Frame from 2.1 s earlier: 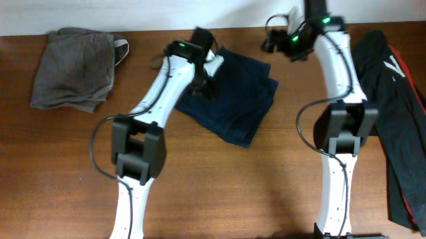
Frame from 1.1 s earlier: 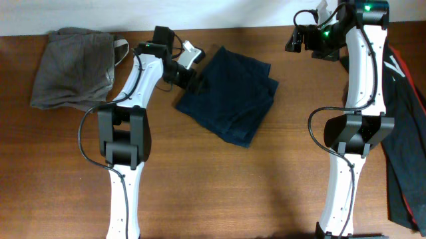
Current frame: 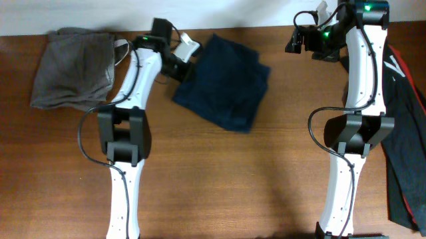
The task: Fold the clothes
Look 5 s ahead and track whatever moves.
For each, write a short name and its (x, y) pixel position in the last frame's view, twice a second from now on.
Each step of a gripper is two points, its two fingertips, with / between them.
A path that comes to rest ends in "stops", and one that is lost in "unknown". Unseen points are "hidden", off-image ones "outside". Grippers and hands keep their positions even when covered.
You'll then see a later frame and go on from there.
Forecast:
folded navy garment: (224, 84) (184, 66) (150, 53) (123, 49) (109, 47) (103, 46) (88, 47) (83, 46) (81, 48) (85, 54) (87, 59)
robot's left gripper: (196, 75)/(196, 75) (152, 58)/(153, 58) (127, 42)/(128, 42) (105, 43)/(106, 43) (90, 34)/(91, 34) (79, 35)/(80, 36) (57, 40)/(58, 40) (50, 34)/(51, 34) (41, 42)/(43, 42) (17, 43)/(39, 44) (37, 49)/(61, 49)
robot's right gripper: (286, 50)/(312, 56) (286, 51)/(312, 58) (286, 51)/(312, 58) (286, 52)/(312, 59) (286, 52)/(312, 59) (286, 53)/(312, 60) (286, 53)/(312, 60) (286, 55)/(312, 62) stops

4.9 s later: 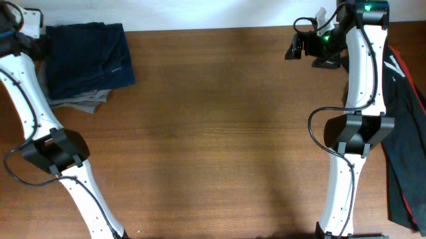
folded navy garment: (87, 59) (87, 59) (87, 60) (86, 58) (81, 55) (78, 57) (81, 60) stops
robot's left gripper: (32, 47)/(56, 47) (46, 81)/(67, 77) (58, 86)/(69, 83) (59, 78)/(60, 78) (48, 67)/(49, 67) (24, 70)/(42, 67) (23, 67)/(55, 61) (46, 29)/(82, 29) (48, 32)/(84, 32) stops
robot's right gripper: (286, 57)/(312, 65) (286, 58)/(312, 65) (286, 58)/(312, 65) (286, 58)/(312, 65) (286, 58)/(312, 65) (286, 58)/(312, 65) (288, 53)/(315, 61) (312, 26)/(349, 31) (323, 57)/(364, 63) (321, 59)/(361, 65) (319, 59)/(359, 65)

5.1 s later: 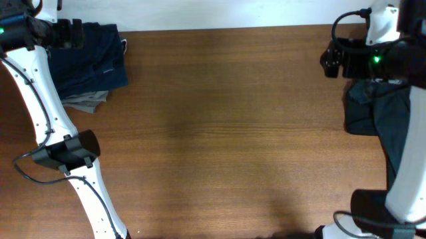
robot's left gripper: (48, 32)/(84, 32) (48, 32)/(84, 32) (48, 32)/(84, 32) (48, 32)/(84, 32) (48, 32)/(84, 32) (48, 32)/(84, 32) (48, 32)/(84, 32) (51, 45)/(86, 44) (96, 16)/(128, 22) (126, 67)/(157, 73) (125, 113)/(159, 124)
robot's right gripper: (321, 60)/(361, 64) (327, 70)/(371, 65) (302, 125)/(339, 118) (303, 140)/(339, 135) (305, 143)/(340, 143) stops

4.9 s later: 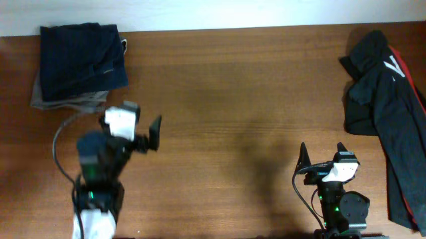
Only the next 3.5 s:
robot's left gripper: (125, 105)/(159, 115) (116, 136)/(152, 141) (113, 145)/(150, 148) (112, 151)/(148, 153) stops

